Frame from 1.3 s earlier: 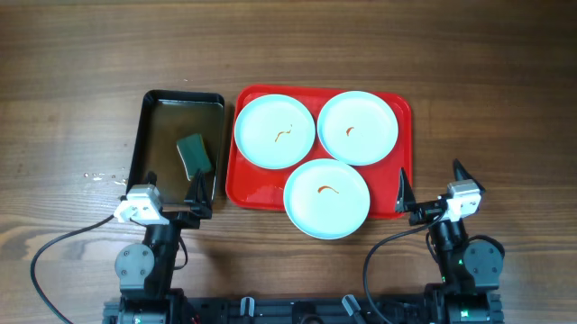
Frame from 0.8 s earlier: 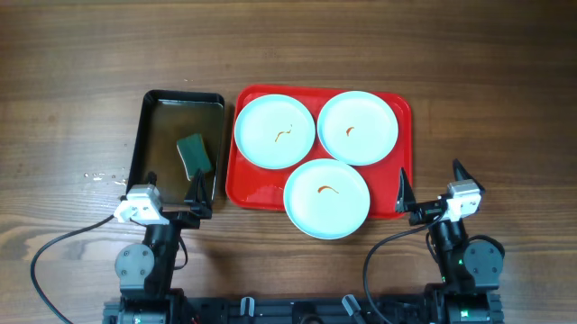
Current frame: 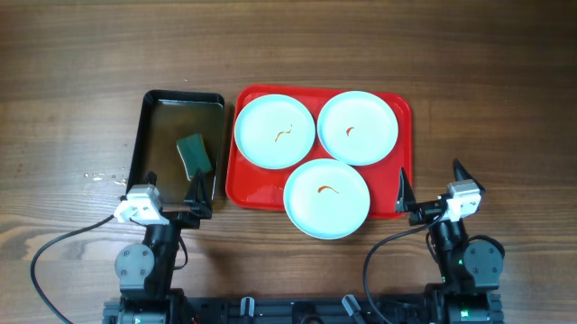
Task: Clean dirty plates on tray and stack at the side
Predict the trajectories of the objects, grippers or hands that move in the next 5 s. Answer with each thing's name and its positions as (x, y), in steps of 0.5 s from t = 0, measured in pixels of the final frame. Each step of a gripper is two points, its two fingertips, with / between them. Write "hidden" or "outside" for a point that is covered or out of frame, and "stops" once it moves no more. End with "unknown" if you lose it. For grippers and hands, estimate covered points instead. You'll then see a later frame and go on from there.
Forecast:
light blue plate: (357, 128) (357, 128) (357, 128) (357, 128) (357, 128) (357, 128) (365, 128) (370, 129) stops
robot's left gripper: (154, 173)/(197, 171) (154, 174)/(198, 171) (147, 164)/(192, 154) (153, 157)/(197, 145) (153, 156)/(197, 144) (153, 155)/(197, 142) (153, 155)/(197, 142) (153, 153)/(197, 141) (159, 148)/(201, 136) (179, 154)/(208, 142) (193, 153)/(200, 150)
robot's right gripper: (403, 169)/(452, 161) (401, 169)/(450, 162) (384, 169)/(424, 163) (360, 178)/(387, 188) (378, 167)/(415, 176) (350, 190)/(386, 194) (363, 198)/(367, 198) stops

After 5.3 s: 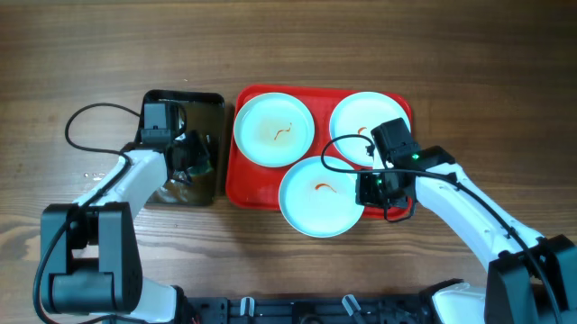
green and yellow sponge: (197, 157) (199, 157) (201, 157) (202, 153) (196, 137) (193, 110) (193, 109) (202, 132) (224, 143) (264, 134) (334, 171)
robot's left gripper: (192, 154)/(201, 151) (186, 154)/(204, 146) (193, 157)/(208, 152) (199, 153)/(199, 153) (192, 139)/(192, 139) (187, 112)/(187, 112) (187, 111)/(187, 111) (198, 138)/(198, 138) (219, 143)/(219, 143) (262, 135)/(263, 135) (337, 169)/(338, 169)

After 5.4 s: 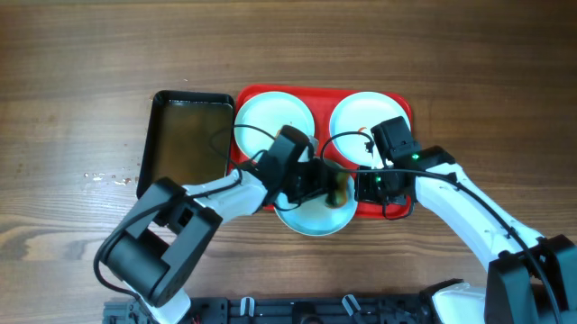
green and yellow sponge: (337, 187) (317, 176) (322, 178) (312, 179) (275, 169) (228, 156) (206, 158) stops
light blue plate: (316, 196) (295, 185) (298, 188) (302, 192) (305, 192) (306, 193) (307, 193) (307, 193) (305, 190) (321, 167) (364, 118)
light blue plate: (274, 129) (275, 111) stops
robot's left gripper: (335, 187)/(335, 187) (313, 177)/(313, 177) (317, 179)/(317, 179) (306, 181)/(307, 181) (278, 165)/(278, 165) (212, 151)/(212, 151) (187, 153)/(217, 150) (205, 146)/(205, 146) (209, 160)/(209, 160) (198, 169)/(216, 167) (198, 170)/(216, 167)
robot's right gripper: (360, 194)/(360, 194) (347, 186)/(356, 188) (338, 192)/(342, 193) (341, 196)/(342, 196) (342, 197)/(347, 198) (340, 191)/(346, 193) (341, 191)/(345, 192) (341, 192)/(345, 193) (341, 192)/(344, 193) (354, 182)/(354, 182) (407, 119)/(407, 119)

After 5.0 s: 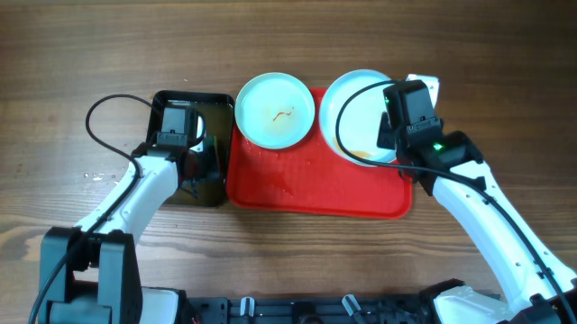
light blue plate: (364, 118) (397, 88) (420, 76) (438, 106) (455, 136) (469, 160) stops
light blue plate: (370, 129) (370, 129) (370, 129) (370, 129) (370, 129) (370, 129) (370, 129) (363, 138) (352, 150) (348, 153) (348, 154)
robot's left gripper: (198, 170)/(216, 167) (198, 170)/(216, 167) (198, 170)/(216, 167) (198, 170)/(216, 167) (198, 170)/(216, 167) (198, 170)/(216, 167) (198, 170)/(216, 167) (198, 170)/(216, 167) (198, 168)/(217, 166) (194, 152)/(215, 148) (202, 161)/(213, 158)
robot's right gripper: (407, 119)/(407, 119) (437, 92)/(438, 92) (452, 82)/(452, 82) (459, 81)/(460, 81) (523, 153)/(524, 154) (508, 165)/(521, 180) (407, 137)/(425, 148) (385, 159)/(393, 167) (381, 172)/(382, 172) stops

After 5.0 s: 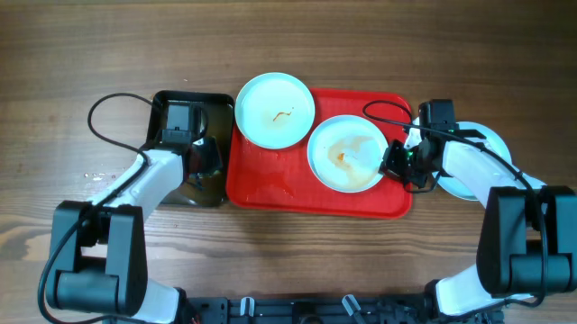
green and yellow sponge: (207, 157) (206, 151) (204, 130) (203, 113) (193, 91) (189, 82) (208, 96) (239, 120) (277, 143) (317, 165) (277, 162)
light blue plate: (348, 154) (345, 156) (331, 167) (325, 171) stops
robot's left gripper: (202, 161)/(213, 158) (205, 156)/(205, 156) (204, 143)/(205, 143) (193, 99)/(194, 99) (185, 86)/(185, 86) (185, 86)/(185, 86) (196, 113)/(197, 113) (223, 135)/(223, 135) (327, 153)/(327, 153) (337, 178)/(337, 178) (292, 151)/(292, 151)
robot's right gripper: (381, 172)/(381, 172) (381, 172)/(381, 172) (362, 179)/(362, 179) stops

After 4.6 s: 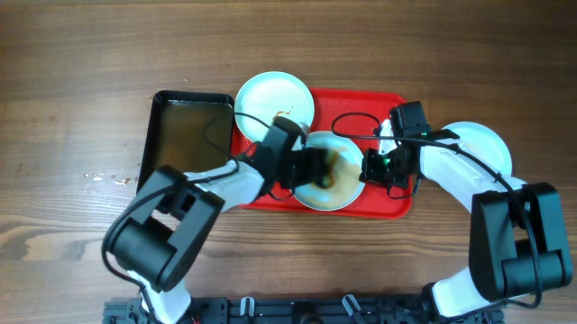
green and yellow sponge: (325, 169) (265, 160) (206, 150) (194, 148) (194, 148) (194, 148) (194, 148) (194, 148) (194, 148) (193, 149) (188, 149)
light blue plate: (325, 171) (324, 170) (323, 169) (347, 150) (372, 136) (355, 116) (395, 117) (431, 131) (463, 155) (470, 160) (470, 160)
light blue plate: (274, 109) (274, 104) (275, 98) stops
robot's left gripper: (325, 171)/(325, 171) (284, 141)/(284, 141) (189, 150)/(189, 150) (189, 152)/(189, 152) (189, 152)/(189, 152) (189, 152)/(189, 152) (189, 152)/(189, 152) (189, 152)/(189, 152) (189, 152)/(189, 152) (188, 153)/(188, 152) (183, 153)/(183, 153)
robot's right gripper: (362, 179)/(362, 179) (361, 179)/(362, 179) (360, 171)/(360, 171) (393, 150)/(393, 150) (417, 137)/(417, 137) (384, 101)/(384, 101) (411, 109)/(412, 109) (505, 157)/(505, 157) (483, 149)/(503, 180) (380, 129)/(413, 141) (327, 79)/(361, 79)

